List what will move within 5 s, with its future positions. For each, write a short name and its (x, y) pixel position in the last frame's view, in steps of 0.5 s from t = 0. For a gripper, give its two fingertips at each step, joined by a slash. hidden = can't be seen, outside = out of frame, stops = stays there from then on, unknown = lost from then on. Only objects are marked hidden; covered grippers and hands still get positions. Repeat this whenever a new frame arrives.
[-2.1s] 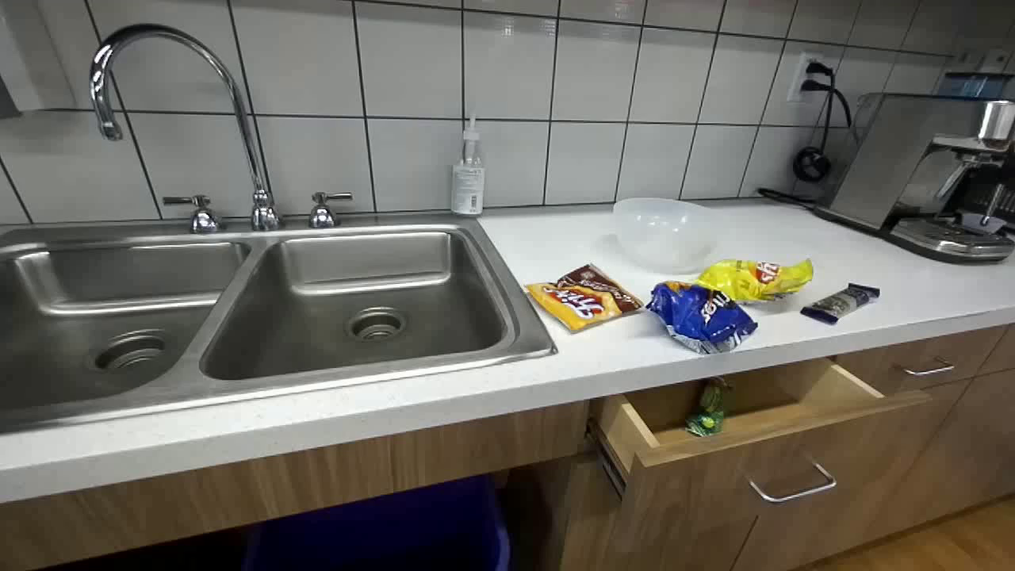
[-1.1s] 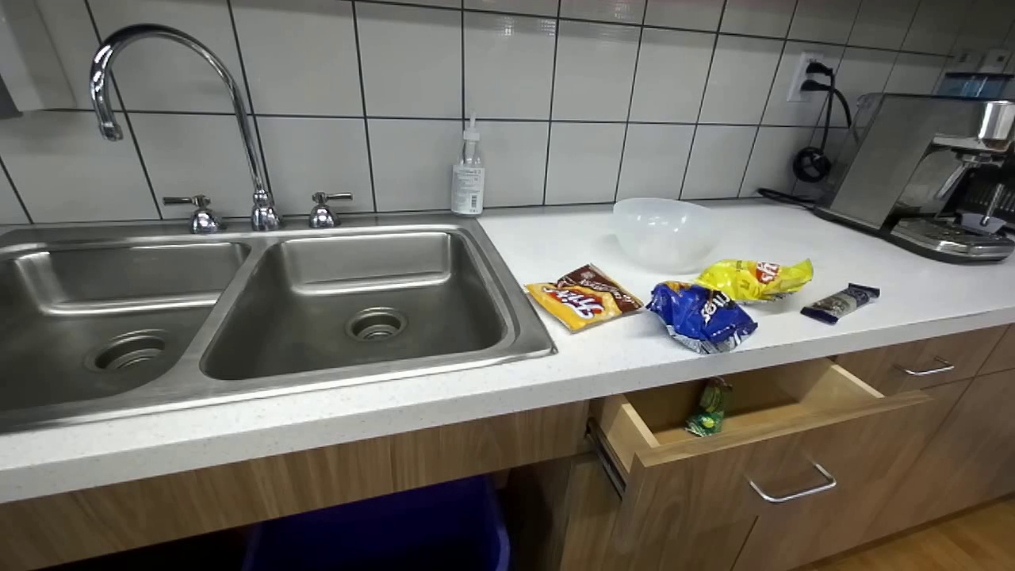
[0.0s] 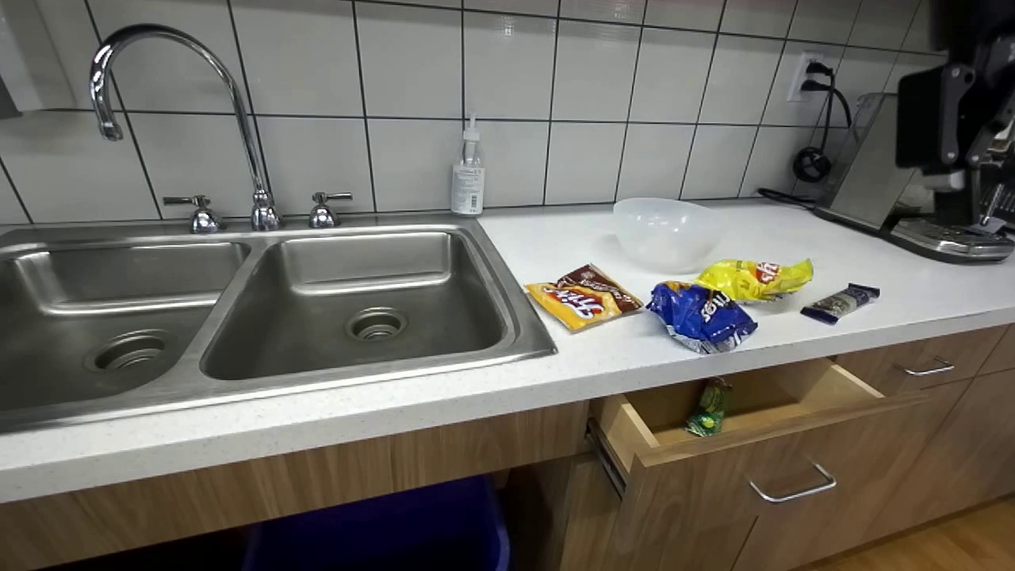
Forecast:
gripper: outside/(960, 219) (993, 238)/(917, 274) (989, 262)/(918, 301) (988, 262)/(918, 300) (982, 264)/(912, 302) (882, 297)/(821, 325) (838, 336)/(781, 359) (822, 360)/(769, 384) (824, 360)/(771, 385) (822, 378)/(770, 404) (803, 393)/(752, 416)

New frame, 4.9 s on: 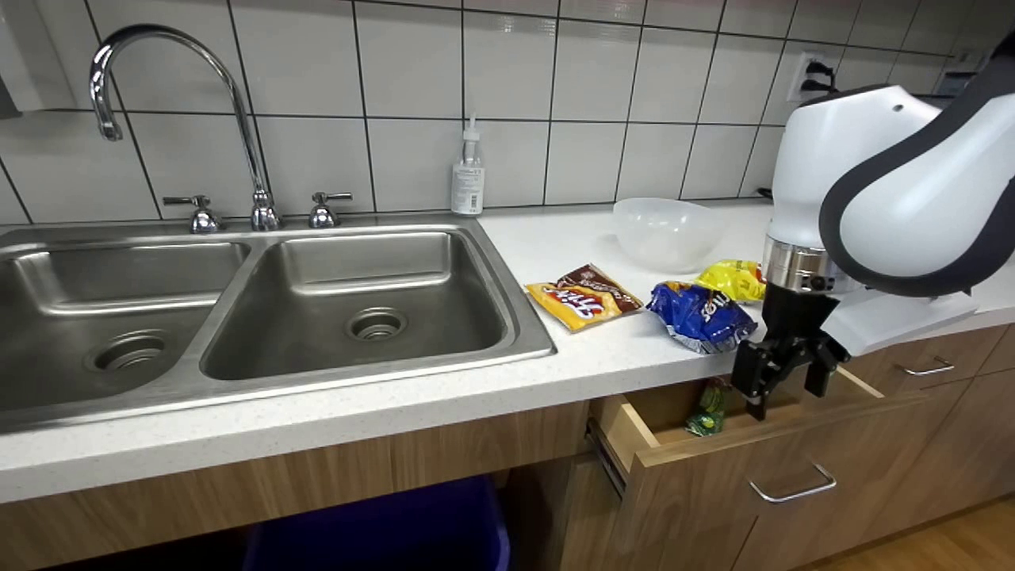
wooden drawer: (745, 425) (745, 425) (745, 425) (748, 428) (751, 431) (765, 443) (788, 464) (802, 476) stops
green granola bar: (710, 408) (710, 408) (710, 408) (713, 411) (715, 414) (727, 429) (753, 456) (768, 471) stops
gripper: (808, 392)/(757, 415) (793, 396)/(742, 418) (789, 407)/(736, 424) (790, 410)/(735, 426) (798, 418)/(740, 431) (820, 437)/(759, 451) (861, 473)/(796, 491) (884, 492)/(817, 512) (885, 466)/(817, 486) (874, 413)/(804, 428) (832, 350)/(768, 362)

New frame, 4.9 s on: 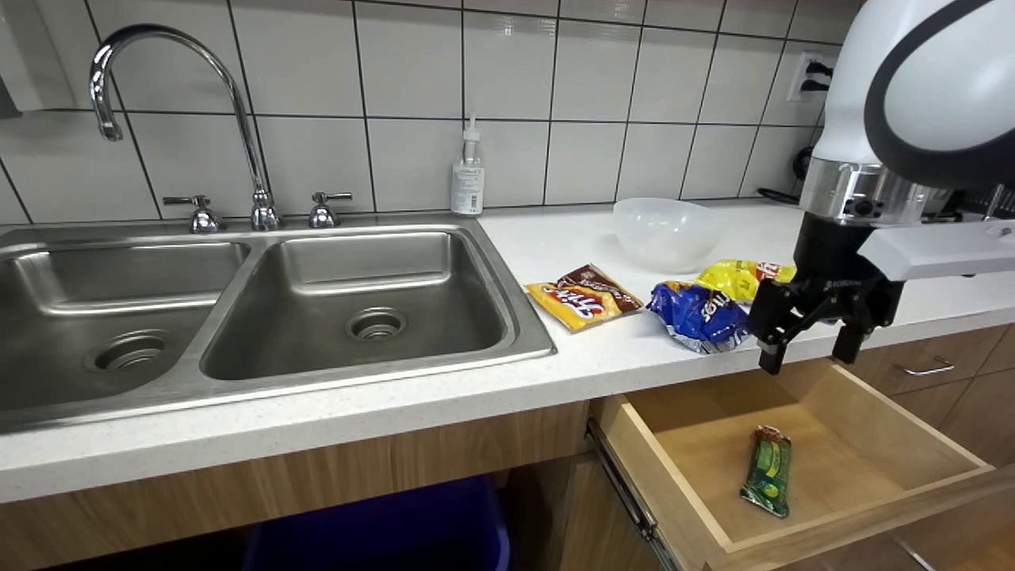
gripper: (836, 357)/(771, 370) (799, 306)/(739, 318) (758, 280)/(705, 293) (732, 270)/(688, 287) (722, 268)/(679, 284) (724, 271)/(679, 286) (724, 271)/(680, 286) (724, 271)/(680, 286) (720, 266)/(675, 279) (712, 263)/(667, 273) (697, 271)/(654, 281)

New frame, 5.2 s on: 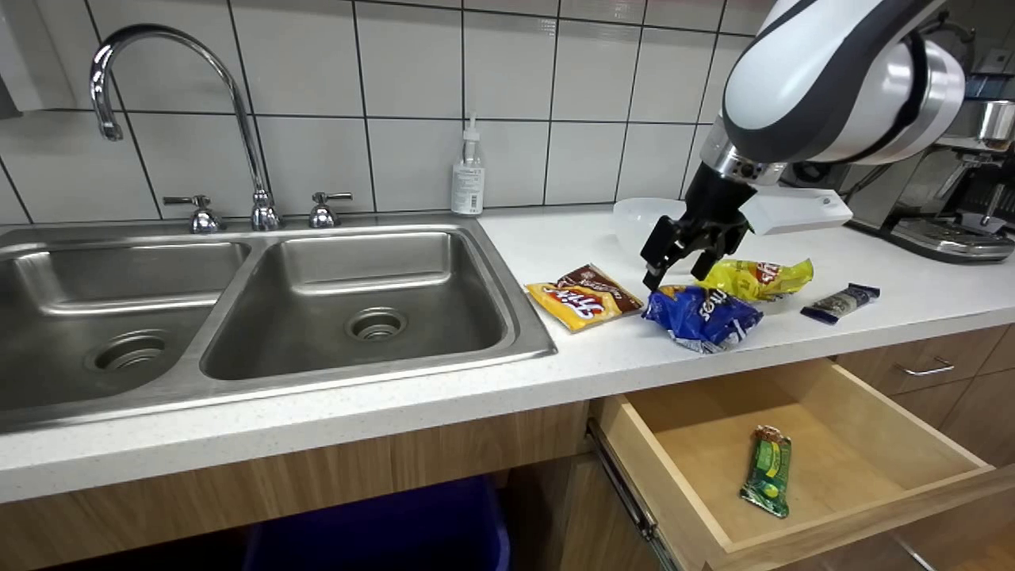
blue chip bag: (703, 317) (716, 316) (733, 320) (749, 333) (747, 410) (695, 423) (672, 416) stops
gripper: (694, 275)/(652, 286) (705, 286)/(663, 298) (725, 295)/(684, 306) (743, 303)/(704, 315) (761, 320)/(724, 334) (766, 330)/(730, 346) (770, 321)/(732, 335) (768, 292)/(731, 305) (778, 256)/(739, 265) (789, 236)/(750, 247) (780, 237)/(742, 249)

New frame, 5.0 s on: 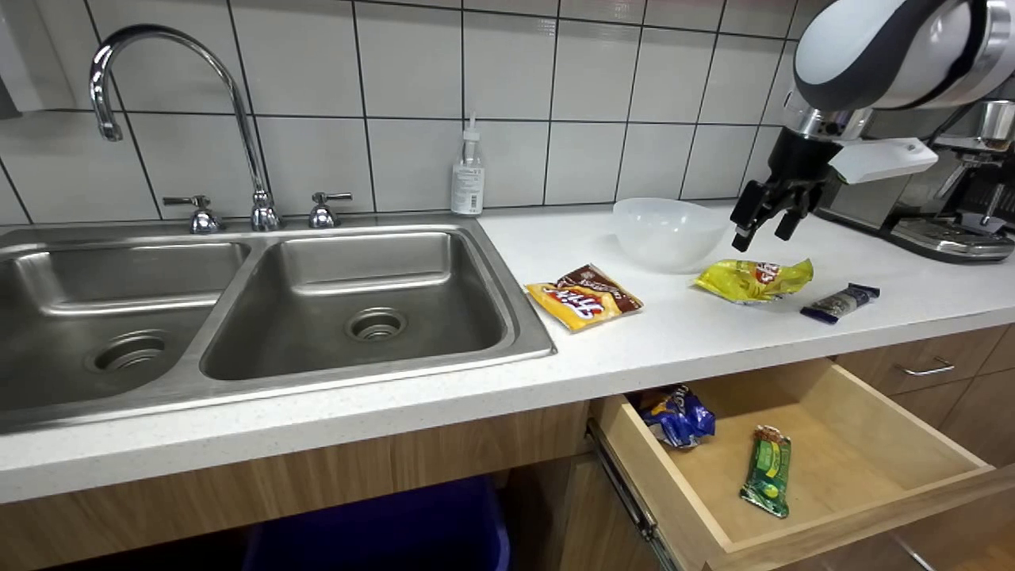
yellow chip bag: (753, 281) (753, 281) (753, 281) (753, 282) (752, 283) (747, 287) (746, 293) (752, 301) (766, 320) (765, 355) (765, 390)
gripper: (780, 237)/(742, 249) (770, 238)/(734, 250) (762, 248)/(726, 260) (756, 265)/(721, 277) (753, 273)/(719, 285) (746, 275)/(714, 288) (754, 283)/(723, 298) (770, 299)/(739, 315) (784, 316)/(754, 335) (787, 330)/(759, 352) (791, 352)/(761, 378)

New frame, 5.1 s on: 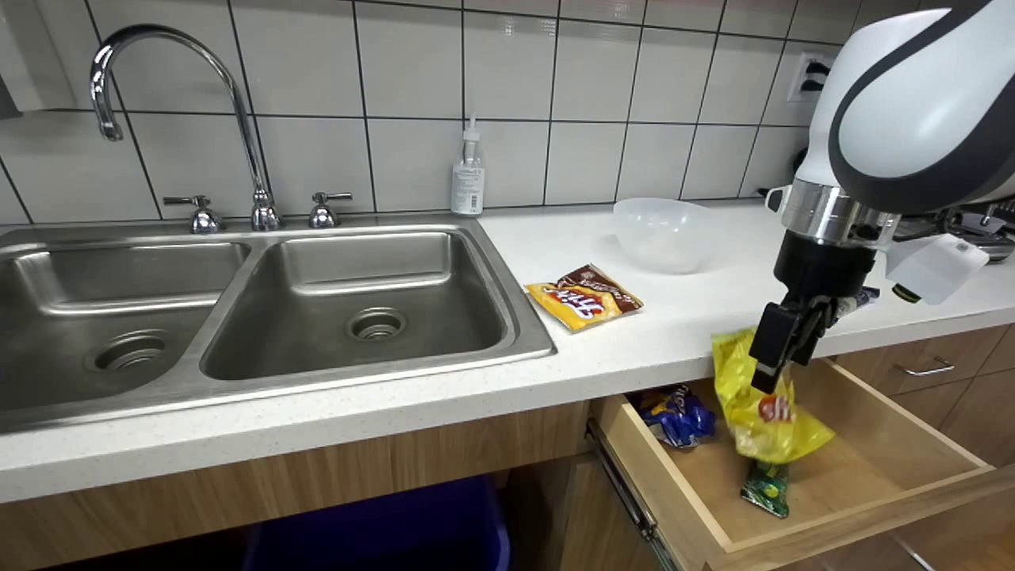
yellow chip bag: (764, 400) (755, 457) stops
gripper: (793, 361)/(764, 388) (830, 359)/(803, 389) (864, 327)/(836, 354) (832, 294)/(803, 318) (777, 268)/(757, 292) (726, 264)/(716, 288) (689, 251)/(677, 274) (679, 249)/(662, 270) (679, 249)/(662, 270) (672, 248)/(650, 268) (640, 255)/(613, 274)

